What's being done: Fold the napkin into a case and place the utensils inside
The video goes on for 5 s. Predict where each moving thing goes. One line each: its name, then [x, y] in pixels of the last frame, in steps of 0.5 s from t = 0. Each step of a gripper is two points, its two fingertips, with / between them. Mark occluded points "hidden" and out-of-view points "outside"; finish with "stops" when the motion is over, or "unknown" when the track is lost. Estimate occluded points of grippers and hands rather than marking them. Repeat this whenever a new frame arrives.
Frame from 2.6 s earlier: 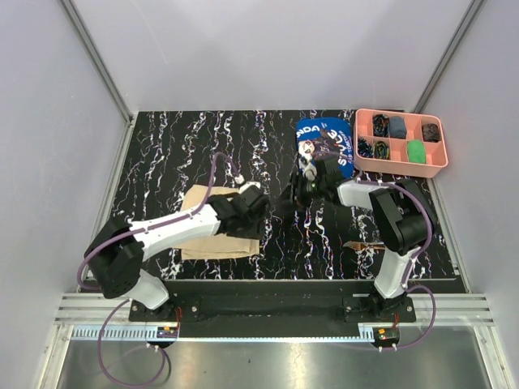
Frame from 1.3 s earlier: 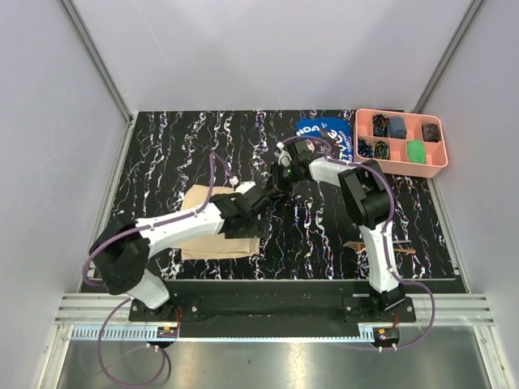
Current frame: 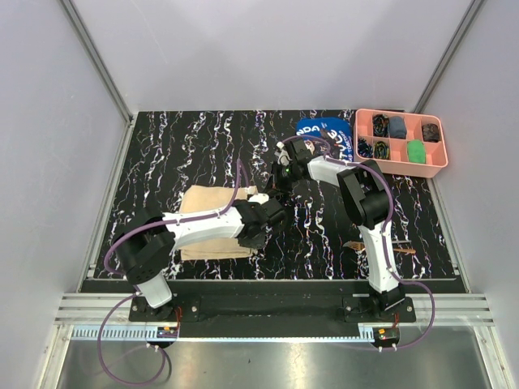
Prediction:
robot's left gripper: [250, 245]/[254, 245] [250, 248]/[250, 248] [242, 249]/[255, 252] [241, 240]/[252, 240] [241, 252]/[251, 253] [244, 253]/[244, 253] [245, 249]/[245, 249] [249, 246]/[249, 246] [251, 247]/[251, 247] stops
robot's right gripper: [263, 196]/[263, 196] [263, 193]/[263, 193] [262, 193]/[263, 193] [264, 192]/[272, 193] [255, 193]/[262, 193] [253, 192]/[263, 193] [255, 192]/[263, 193] [266, 223]/[267, 223] [261, 242]/[261, 242] [262, 242]/[262, 242] [264, 247]/[264, 247]

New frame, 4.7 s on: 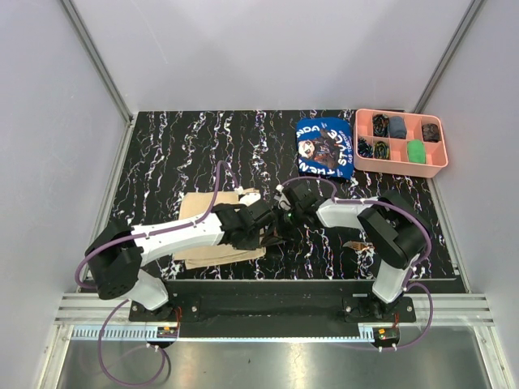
robot's left gripper: [252, 246]/[252, 246] [260, 247]/[260, 247] [265, 251]/[265, 251] [250, 227]/[263, 226] [252, 188]/[262, 188] [248, 190]/[257, 190] [252, 191]/[253, 191] [253, 191]/[253, 191] [254, 187]/[254, 187] [253, 191]/[257, 191] [225, 173]/[237, 171]
robot's right gripper: [263, 244]/[263, 244] [264, 248]/[264, 248] [263, 248]/[263, 248] [266, 242]/[267, 242] [269, 193]/[271, 194] [264, 191]/[265, 191] [262, 193]/[262, 193] [261, 191]/[261, 191] [258, 192]/[258, 192] [260, 191]/[260, 191] [268, 189]/[274, 191]

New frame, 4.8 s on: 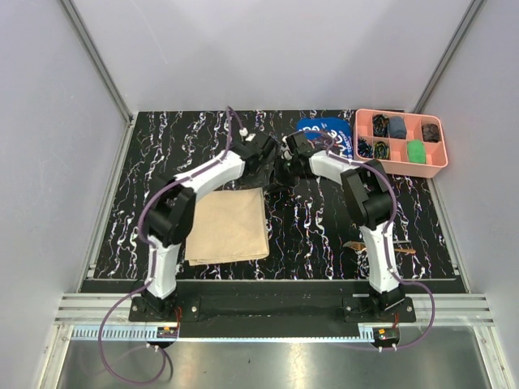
beige cloth napkin: [227, 226] [228, 226] [236, 226] [250, 225] [257, 225] [260, 226] [262, 227] [264, 229] [267, 229] [271, 229] [275, 229]
robot's left gripper: [246, 184]/[260, 184] [209, 201]/[219, 199] [208, 204]/[220, 200] [208, 205]/[222, 200] [213, 207]/[226, 201] [183, 208]/[200, 196] [168, 211]/[188, 197] [161, 213]/[182, 197] [175, 215]/[195, 201] [206, 218]/[224, 204] [222, 221]/[238, 207]
robot's right gripper: [266, 189]/[268, 190] [243, 213]/[250, 213] [271, 222]/[274, 222] [283, 221]/[291, 221] [283, 229]/[292, 228] [237, 221]/[260, 217] [222, 242]/[239, 237] [230, 244]/[238, 242] [241, 247]/[241, 247] [246, 242]/[246, 242] [251, 237]/[251, 237]

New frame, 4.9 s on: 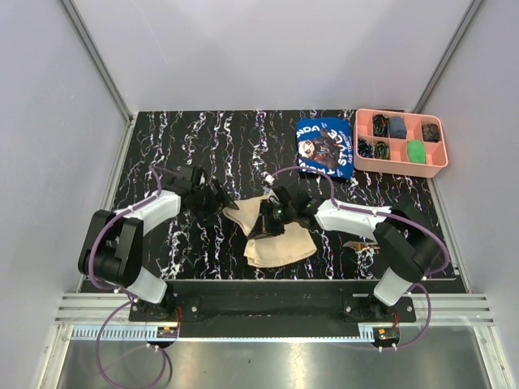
beige cloth napkin: [274, 229] [278, 229] [281, 229] [284, 230] [286, 229] [288, 229] [289, 229] [289, 229] [291, 228] [293, 227] [295, 226]
robot's left gripper: [221, 222]/[237, 208] [235, 206]/[239, 202] [246, 198]/[246, 198] [254, 201]/[254, 201] [260, 201]/[260, 201] [265, 200]/[265, 200] [261, 200]/[274, 194] [264, 188]/[270, 186] [278, 198]/[278, 198] stops
robot's right gripper: [250, 237]/[250, 237] [255, 237]/[255, 237] [266, 238]/[266, 238] [274, 242]/[275, 242] [278, 245]/[289, 246] [284, 249]/[296, 249] [290, 251]/[290, 251] [291, 250]/[291, 250] [292, 250]/[292, 250] [290, 235]/[297, 236] [292, 245]/[293, 245]

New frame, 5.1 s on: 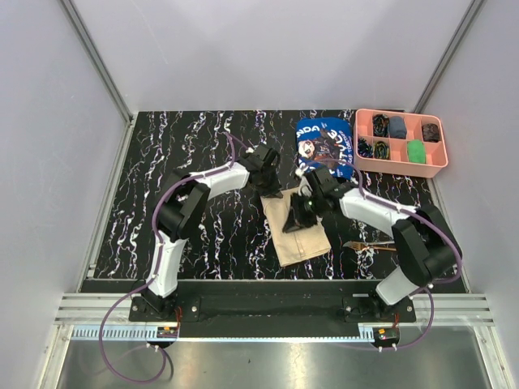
beige cloth napkin: [295, 226] [295, 225] [295, 224] [296, 224] [295, 224] [293, 227] [288, 231] [284, 231] [277, 230] stops
robot's left gripper: [281, 196]/[281, 196] [280, 194]/[280, 194] [281, 194]/[281, 194] [282, 193]/[282, 193] [279, 190]/[287, 186] [267, 186]/[277, 183] [275, 221]/[291, 223] [295, 233]/[315, 237] [284, 241]/[307, 247] [292, 250]/[304, 253] [298, 253]/[298, 253]
robot's right gripper: [284, 231]/[285, 231] [269, 226]/[269, 226] [276, 245]/[276, 246] [282, 269]/[282, 269] [296, 220]/[297, 221] [278, 236]/[278, 237] [305, 210]/[321, 220] [308, 233]/[316, 239] [309, 219]/[323, 232] [322, 221]/[337, 234] [320, 222]/[336, 235]

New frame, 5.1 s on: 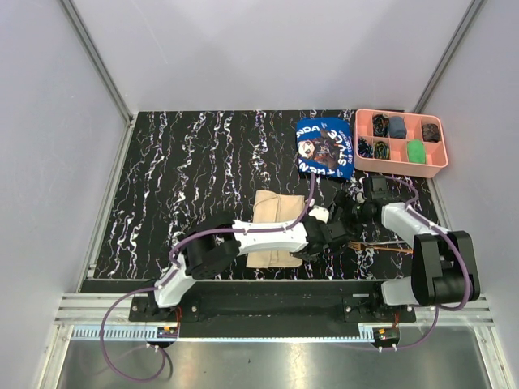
beige cloth napkin: [277, 230] [275, 232] [275, 233] [277, 234] [280, 236] [285, 234] [289, 233] [289, 234] [286, 232] [286, 228] [282, 227]
robot's left gripper: [298, 253]/[298, 253] [293, 253]/[293, 253] [293, 254]/[293, 254] [295, 257]/[295, 257] [274, 215]/[278, 214] [275, 224]/[276, 223] [282, 223]/[282, 223] [274, 229]/[277, 228] [265, 230]/[267, 229] [267, 228]/[268, 227] [246, 226]/[254, 224]
robot's right gripper: [318, 221]/[335, 234] [303, 219]/[315, 229] [299, 211]/[306, 219] [304, 215]/[304, 215] [304, 212]/[304, 212] [298, 207]/[298, 207] [282, 205]/[282, 205] [278, 206]/[278, 206] [277, 206]/[277, 206] [267, 213]/[267, 213] [267, 208]/[267, 208]

